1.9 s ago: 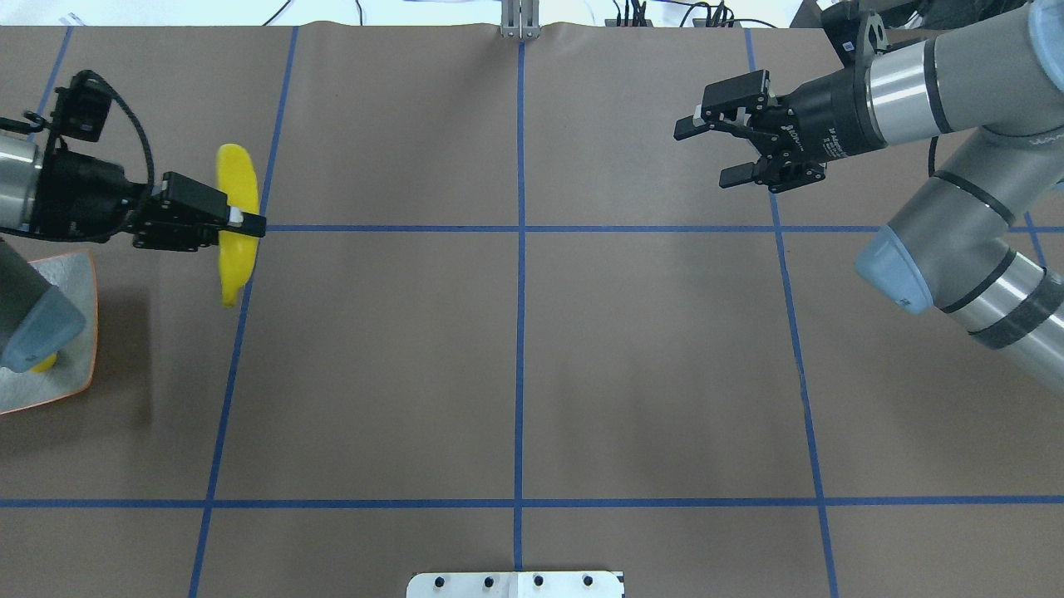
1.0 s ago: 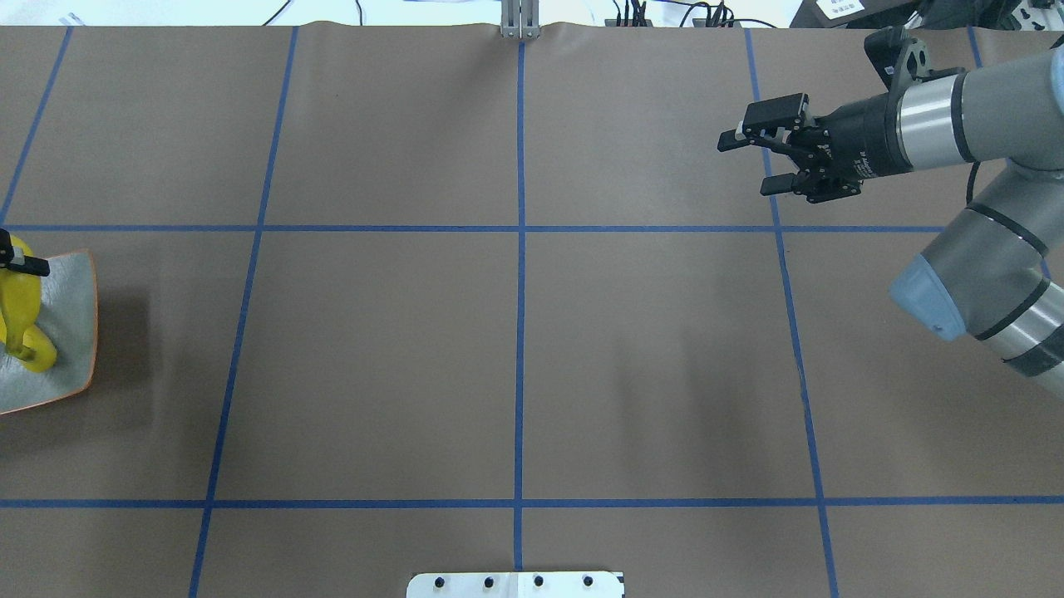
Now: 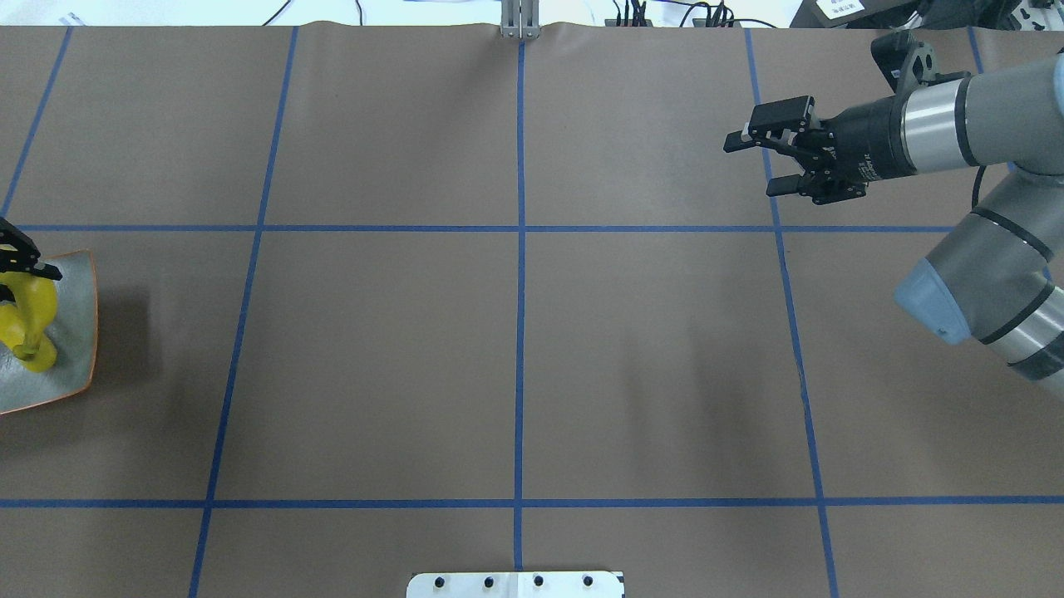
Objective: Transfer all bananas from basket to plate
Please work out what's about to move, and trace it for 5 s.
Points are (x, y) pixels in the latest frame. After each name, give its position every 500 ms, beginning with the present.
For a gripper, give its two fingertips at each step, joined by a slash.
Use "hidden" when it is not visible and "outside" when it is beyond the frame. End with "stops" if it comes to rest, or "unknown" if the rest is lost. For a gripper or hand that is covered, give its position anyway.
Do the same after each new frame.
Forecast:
yellow banana: (32, 306) (39, 309) (53, 319) (34, 318) stops
robot's left gripper: (38, 297)/(60, 276) (42, 301)/(65, 281) (26, 313)/(57, 291) outside/(53, 282) outside/(48, 253) outside/(25, 246) outside/(25, 250) outside/(24, 252) outside/(26, 250) stops
robot's right gripper: (726, 147)/(766, 187) (726, 147)/(766, 187) (726, 148)/(765, 188) (726, 147)/(765, 188) (774, 159)/(813, 193) (916, 190)/(962, 207) outside outside outside outside outside

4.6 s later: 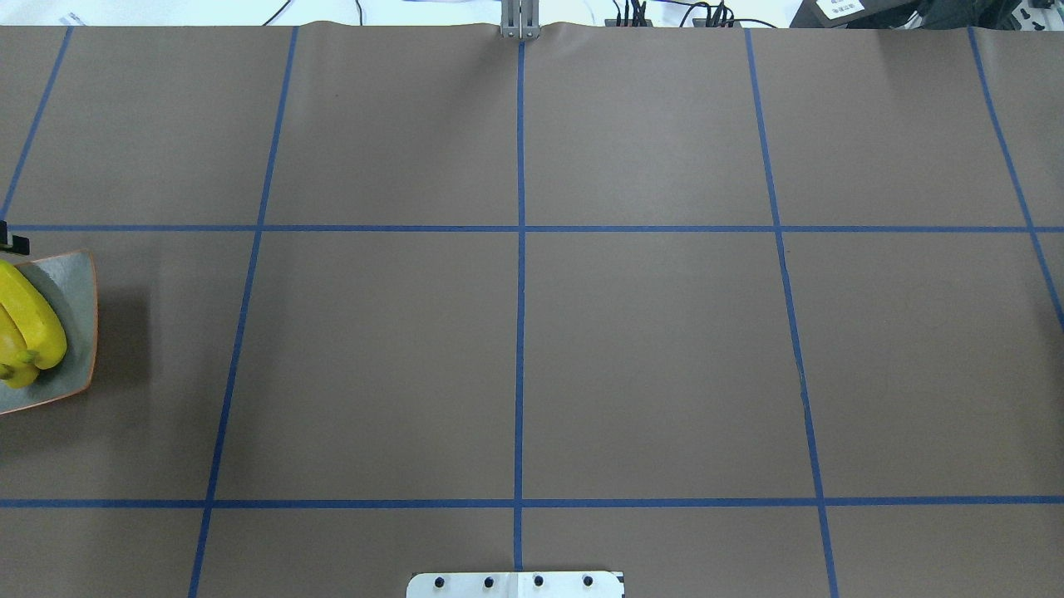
yellow banana: hidden hidden hidden hidden hidden hidden hidden hidden (876, 160) (762, 186) (677, 222)
robot's left gripper: outside/(27, 249) outside/(33, 243) outside/(45, 228) outside/(46, 228) outside/(47, 227) outside/(47, 226) (16, 218)/(71, 201) (83, 171)/(134, 150) (170, 160)/(219, 139) (287, 172)/(334, 158) (418, 206)/(468, 196)
robot's right gripper: outside outside outside outside outside outside outside (1049, 150)/outside (853, 119)/(880, 127) (721, 140)/(749, 149) (658, 176)/(687, 183)

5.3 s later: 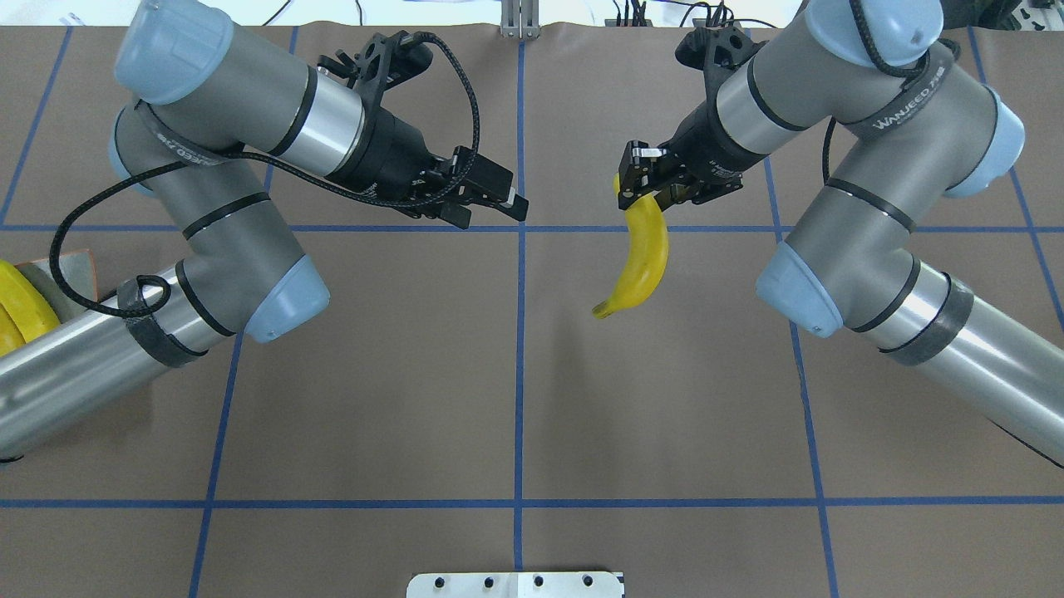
yellow banana: (642, 251) (611, 271) (604, 271) (595, 269) (590, 262) (590, 262) (589, 265) (493, 251) (360, 231) (247, 241) (140, 257)
robot's left gripper: (470, 219)/(521, 212) (509, 241)/(560, 238) (543, 269)/(595, 270) (559, 284)/(611, 287) (573, 295)/(621, 298) (581, 297)/(617, 300) (587, 299)/(613, 301) (570, 295)/(596, 295) (384, 263)/(404, 258) (209, 256)/(233, 253) (109, 277)/(139, 278)
robot's right gripper: (623, 204)/(652, 209) (588, 225)/(618, 228) (584, 222)/(614, 226) (575, 217)/(606, 222) (569, 215)/(600, 220) (566, 214)/(596, 219) (558, 212)/(603, 218) (579, 186)/(645, 199) (656, 150)/(720, 167) (688, 145)/(750, 162) (711, 149)/(774, 164)

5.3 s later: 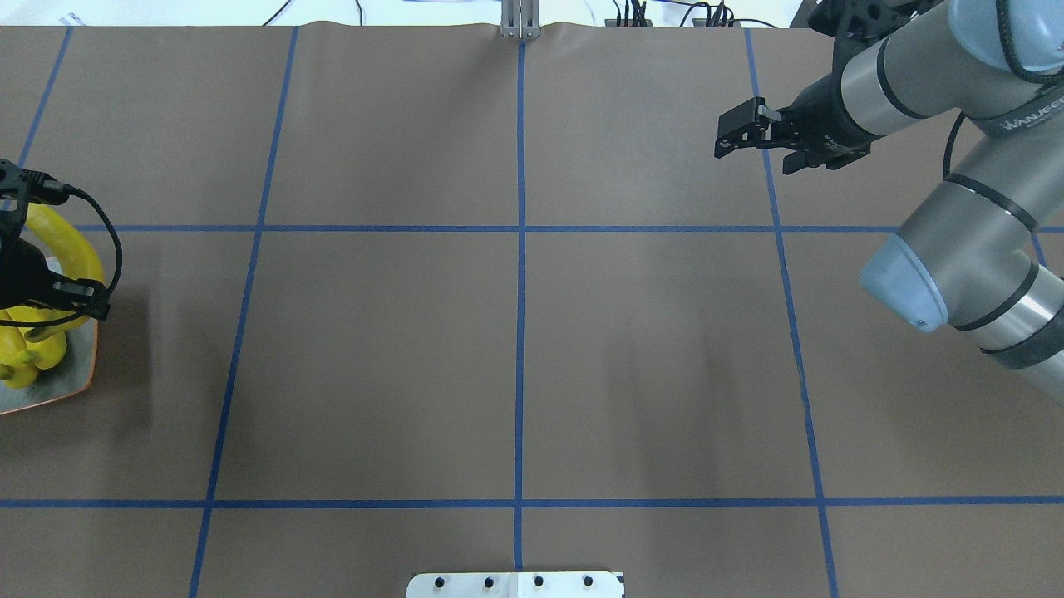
yellow banana: (70, 267) (61, 277) (55, 286) (49, 295) (46, 302) stops
robot's left gripper: (75, 306)/(106, 310) (63, 320)/(95, 324) (52, 329)/(84, 333) (45, 334)/(76, 338) (25, 329)/(90, 338) (43, 298)/(113, 307) (98, 245)/(166, 249) (107, 240)/(176, 243) stops
robot's right gripper: (719, 153)/(781, 167) (722, 154)/(785, 169) (726, 155)/(788, 170) (729, 152)/(792, 168) (731, 152)/(793, 167) (771, 148)/(834, 163) (939, 170)/(1007, 175) outside outside outside outside

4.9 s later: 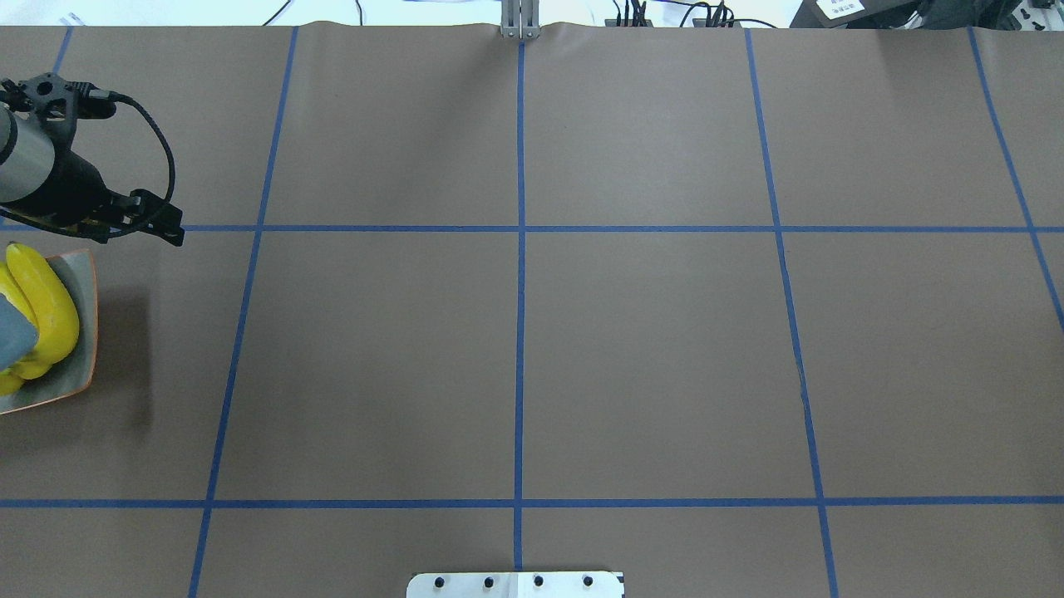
bright yellow curved banana: hidden hidden hidden hidden hidden hidden (938, 100) (759, 127) (590, 153) (552, 161) (520, 167)
robot's left gripper: (111, 236)/(179, 239) (114, 233)/(182, 236) (115, 232)/(183, 236) (116, 231)/(184, 234) (124, 225)/(192, 229) (176, 190)/(243, 187) (235, 160)/(301, 145) (302, 142)/(361, 112) (371, 143)/(423, 101) (420, 157)/(470, 111) (457, 170)/(504, 119)
robot's right gripper: outside outside outside outside outside outside (933, 110)/(953, 127) (702, 119)/(720, 141) (581, 172)/(596, 196) (526, 187)/(541, 213) (516, 183)/(529, 211)

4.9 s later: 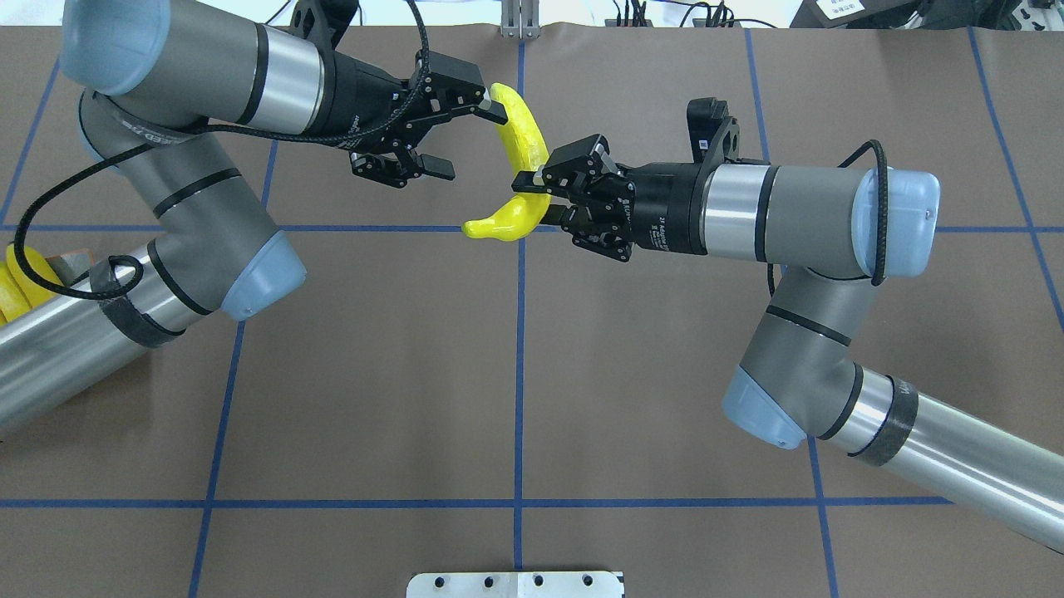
bright yellow curved banana: (520, 168) (518, 163) (516, 158) (517, 165) (518, 173) (518, 176) (506, 180) (414, 189) (297, 207) (185, 227) (65, 238)
robot's left gripper: (453, 168)/(501, 118) (470, 180)/(514, 130) (489, 184)/(531, 134) (501, 178)/(537, 133) (507, 173)/(541, 130) (523, 172)/(543, 147) (522, 177)/(540, 156) (427, 195)/(443, 178) (312, 197)/(328, 182) (191, 225)/(209, 215) (66, 227)/(85, 220)
robot's right gripper: (517, 184)/(530, 211) (516, 175)/(526, 205) (510, 172)/(518, 204) (514, 177)/(521, 209) (515, 185)/(521, 216) (512, 185)/(519, 218) (537, 161)/(548, 231) (626, 181)/(639, 235) (720, 179)/(746, 211) (819, 162)/(859, 178) (906, 168)/(955, 171)

